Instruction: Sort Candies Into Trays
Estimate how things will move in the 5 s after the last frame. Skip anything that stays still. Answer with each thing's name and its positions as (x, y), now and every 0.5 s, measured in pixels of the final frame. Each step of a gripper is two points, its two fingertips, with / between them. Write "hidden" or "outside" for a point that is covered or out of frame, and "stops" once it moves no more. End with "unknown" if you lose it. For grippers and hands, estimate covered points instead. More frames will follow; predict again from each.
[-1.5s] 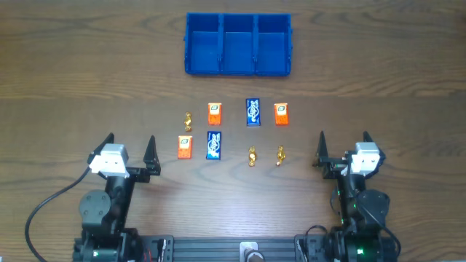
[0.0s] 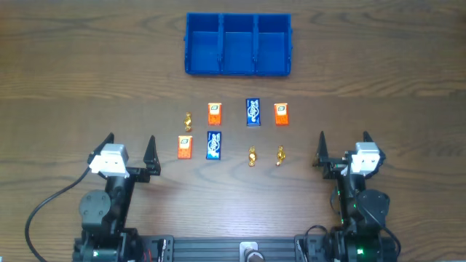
orange Tic Tac box: (185, 147) hidden hidden hidden (186, 116) (205, 36) hidden (208, 51) stops
orange Tic Tac box: (214, 114) (214, 114) (214, 114) (214, 114) (214, 114) (214, 114) (214, 114) hidden hidden hidden (197, 44)
robot's left gripper: (118, 129)/(157, 135) (119, 129)/(158, 136) (160, 120)/(194, 127) (179, 142)/(203, 144) (186, 104)/(197, 104) (204, 24)/(215, 24) (205, 42)/(241, 42) (211, 112)/(237, 110) (217, 107)/(228, 107) (199, 6)/(212, 5) (192, 25)/(218, 24)

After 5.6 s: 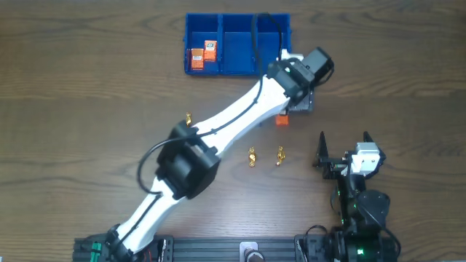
orange Tic Tac box: (281, 114) hidden hidden (202, 43) (203, 52) (203, 58) stops
robot's left gripper: (280, 98)/(307, 100) (285, 114)/(295, 115) (230, 18)/(243, 15) (199, 34)/(210, 34) (166, 16)/(204, 12) (78, 100)/(126, 101) (113, 129)/(151, 132) stops
robot's right gripper: (324, 131)/(365, 131) (325, 131)/(365, 131) (324, 131)/(365, 131) (325, 131)/(365, 131) (325, 131)/(365, 131) (325, 131)/(365, 131) (325, 131)/(365, 131) (325, 131)/(365, 131) (326, 129)/(366, 130) (282, 95)/(319, 90) (197, 135)/(232, 130)

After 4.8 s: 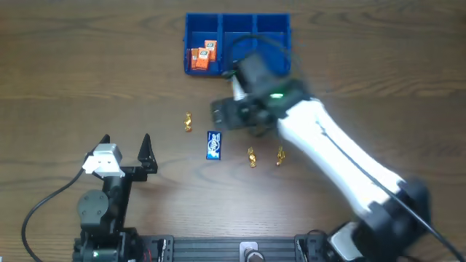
blue Eclipse mint pack: (213, 146) (213, 146) (213, 146) (214, 140) hidden hidden (240, 56) stops
robot's right gripper: (212, 116)/(248, 110) (196, 141)/(229, 139) (208, 140)/(224, 140) (209, 135)/(220, 135) (230, 30)/(243, 31) (229, 28)/(240, 28) (226, 31)/(250, 31) (234, 73)/(263, 72) (241, 110)/(268, 109) (247, 115)/(257, 115) (238, 49)/(250, 50)

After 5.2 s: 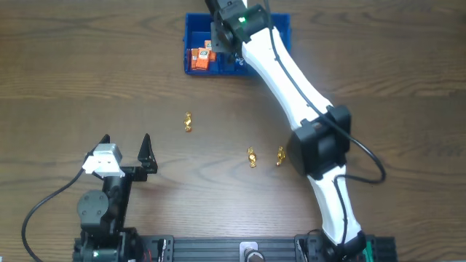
gold-wrapped candy: (188, 122) (188, 122) (188, 122) (188, 122) hidden hidden hidden hidden hidden (280, 56) (280, 56)
robot's right gripper: (225, 35)/(237, 36) (232, 41)/(243, 42) (222, 34)/(253, 36) (168, 112)/(196, 108) (178, 122)/(195, 120) (183, 119)/(192, 119) (187, 119)/(192, 119) (276, 10)/(282, 11) (260, 26)/(285, 29) (243, 142)/(268, 141) (242, 155)/(263, 154)

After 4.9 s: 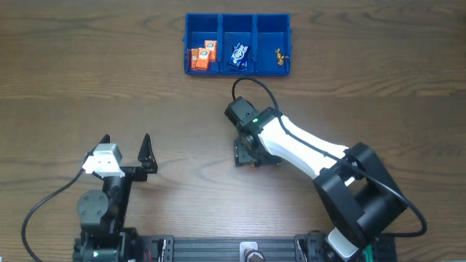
gold-wrapped candy: (252, 156) hidden hidden hidden (268, 47) stops
gold-wrapped candy: (280, 156) (280, 156) (280, 156) (280, 156) (280, 156) (280, 156) (279, 122) (277, 79) (274, 48) (267, 62) (267, 62)
robot's right gripper: (242, 156)/(265, 155) (247, 155)/(259, 155) (253, 144)/(258, 144) (268, 26)/(275, 26) (267, 52)/(298, 53) (269, 150)/(295, 152) (277, 152)/(284, 152) (279, 32)/(285, 33) (264, 22)/(291, 23) (326, 56)/(373, 62) (330, 121)/(371, 125)

